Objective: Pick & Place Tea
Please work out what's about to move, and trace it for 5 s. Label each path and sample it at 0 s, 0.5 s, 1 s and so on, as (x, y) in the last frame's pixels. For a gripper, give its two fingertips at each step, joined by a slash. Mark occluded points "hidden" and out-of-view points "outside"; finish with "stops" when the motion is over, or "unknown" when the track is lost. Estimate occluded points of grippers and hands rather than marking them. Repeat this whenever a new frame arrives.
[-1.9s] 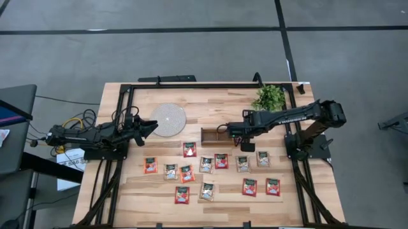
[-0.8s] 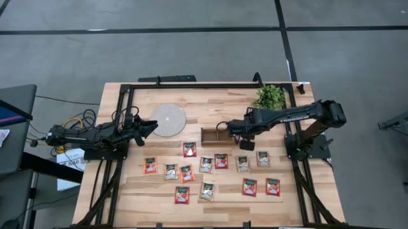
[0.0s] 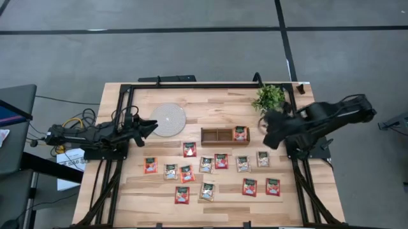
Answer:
robot's left gripper: (157, 121)/(158, 124) (162, 126)/(163, 130) (157, 135)/(159, 140) (153, 143)/(155, 148) (147, 148)/(149, 154) (149, 154)/(151, 160) (149, 154)/(150, 160) (150, 156)/(150, 162) (150, 159)/(151, 160) (149, 157)/(149, 157) (166, 141)/(166, 141)
robot's right gripper: (262, 125)/(264, 121) (257, 126)/(259, 123) (252, 129)/(253, 126) (266, 121)/(266, 118) stops

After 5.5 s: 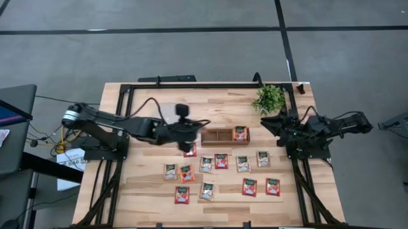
orange tea bag: hidden (230, 128) (239, 129) stops
robot's left gripper: (201, 122)/(201, 122) (230, 122)/(230, 122) (235, 119)/(235, 119) (234, 119)/(234, 119) (234, 119)/(234, 119) (234, 119)/(234, 119) (234, 118)/(234, 118) (222, 105)/(222, 105) (193, 118)/(193, 118) (181, 122)/(181, 122) (168, 120)/(168, 120)
robot's right gripper: (260, 122)/(260, 119) (249, 129)/(249, 124) (243, 126)/(245, 117) (237, 126)/(239, 118) (235, 124)/(237, 118) (237, 120)/(237, 118) (237, 119)/(237, 119) (239, 119)/(239, 119) (241, 125)/(241, 125) stops

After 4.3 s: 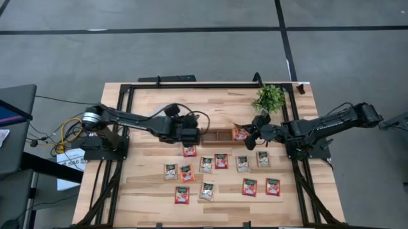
robot's left gripper: (186, 120)/(186, 120) (172, 121)/(172, 121) (168, 123)/(168, 123) (168, 127)/(168, 127) (169, 129)/(169, 129) (168, 129)/(168, 129) (168, 129)/(168, 129) (168, 129)/(168, 129) (168, 129)/(168, 129) (170, 131)/(170, 131) (175, 137)/(175, 137)
robot's right gripper: (242, 126)/(242, 126) (242, 127)/(242, 127) (243, 126)/(243, 126) (242, 124)/(242, 124) (242, 124)/(242, 124) (242, 124)/(242, 124) (242, 124)/(242, 124) (242, 125)/(244, 123) (240, 122)/(243, 120) (243, 127)/(244, 123) (250, 137)/(251, 134)

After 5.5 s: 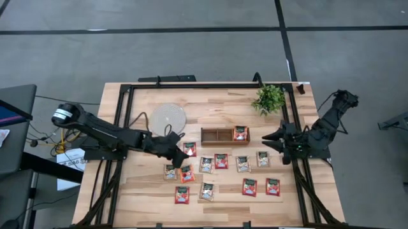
orange tea bag: (187, 174) (187, 174) (187, 174) hidden hidden hidden hidden hidden (228, 150) (231, 146) (231, 144)
robot's left gripper: (190, 157)/(190, 157) (191, 160)/(191, 160) (190, 166)/(190, 166) (187, 170)/(187, 170) (184, 165)/(186, 170) (182, 167)/(184, 171) (185, 168)/(185, 168) (196, 156)/(196, 156) (224, 142)/(224, 142) (227, 140)/(227, 140) (226, 137)/(226, 137)
robot's right gripper: (262, 143)/(262, 139) (265, 147)/(264, 143) (265, 148)/(264, 144) (265, 148)/(264, 144) (265, 148)/(264, 144) (265, 148)/(264, 144) (265, 148)/(264, 144) (265, 152)/(264, 148) (254, 152)/(253, 148) (242, 143)/(242, 136) (232, 138)/(233, 132)

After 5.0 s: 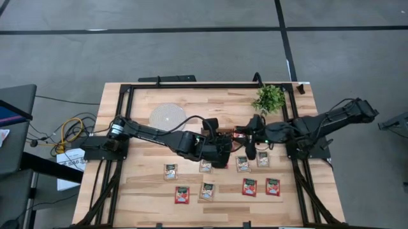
orange tea bag: (231, 144) (232, 143) (233, 142) (233, 142) (234, 141) (236, 138) (241, 134) (243, 132) (241, 130) stops
robot's left gripper: (226, 137)/(226, 137) (224, 136)/(224, 136) (225, 137)/(225, 137) (225, 137)/(225, 137) (226, 138)/(226, 138) (225, 136)/(225, 136) (203, 126)/(203, 126) (191, 130)/(191, 130) (185, 132)/(185, 132) (172, 129)/(172, 129) (170, 129)/(170, 129)
robot's right gripper: (232, 138)/(233, 132) (230, 136)/(232, 130) (228, 138)/(230, 132) (228, 135)/(229, 132) (229, 134)/(229, 134) (231, 131)/(231, 131) (241, 132)/(241, 132) (245, 129)/(245, 129) (243, 125)/(243, 125) stops

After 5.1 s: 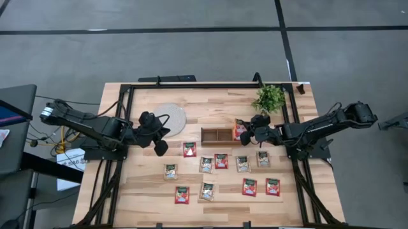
orange tea bag: (241, 127) (241, 129) (240, 131) (240, 132) (241, 133) (243, 132) (244, 132) (243, 134) stops
robot's left gripper: (171, 130)/(171, 130) (171, 130)/(171, 130) (171, 131)/(171, 131) (171, 133)/(171, 133) (172, 133)/(172, 133) (172, 133)/(172, 133) (173, 133)/(173, 133) (173, 133)/(173, 133) (173, 135)/(173, 135) (173, 136)/(173, 136) (173, 141)/(173, 141)
robot's right gripper: (242, 122)/(242, 122) (241, 123)/(243, 121) (241, 123)/(243, 121) (239, 132)/(239, 132) (238, 137)/(239, 137) (241, 139)/(241, 139) (243, 138)/(243, 138) (243, 140)/(243, 140) (242, 137)/(242, 137) (241, 138)/(241, 138) (254, 143)/(254, 143)

